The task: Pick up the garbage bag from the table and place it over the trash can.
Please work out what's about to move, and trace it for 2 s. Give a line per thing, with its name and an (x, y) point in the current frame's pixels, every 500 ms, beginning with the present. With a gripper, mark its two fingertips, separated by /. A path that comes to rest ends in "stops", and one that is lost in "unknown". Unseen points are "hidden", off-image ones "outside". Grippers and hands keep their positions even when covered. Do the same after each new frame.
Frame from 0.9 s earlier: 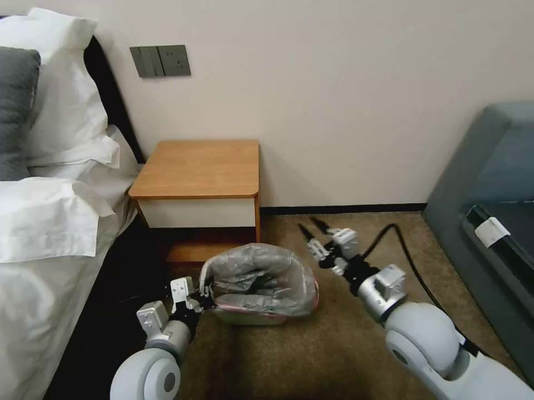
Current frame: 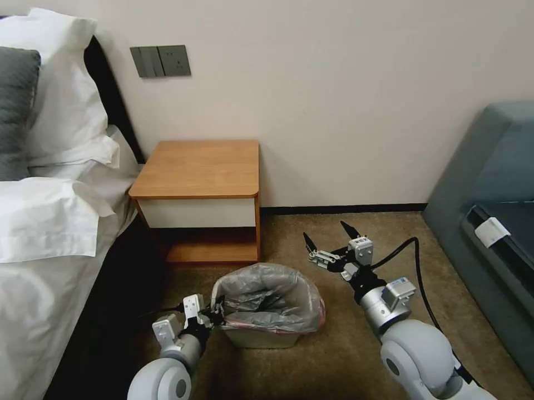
robot's left gripper: (220, 296)/(223, 295) (210, 295)/(230, 288) (200, 291)/(232, 281) (173, 255)/(209, 249) (181, 269)/(211, 268)
robot's right gripper: (342, 224)/(306, 235) (337, 224)/(302, 235) (330, 229)/(295, 240) (334, 233)/(298, 243) (340, 250)/(303, 257)

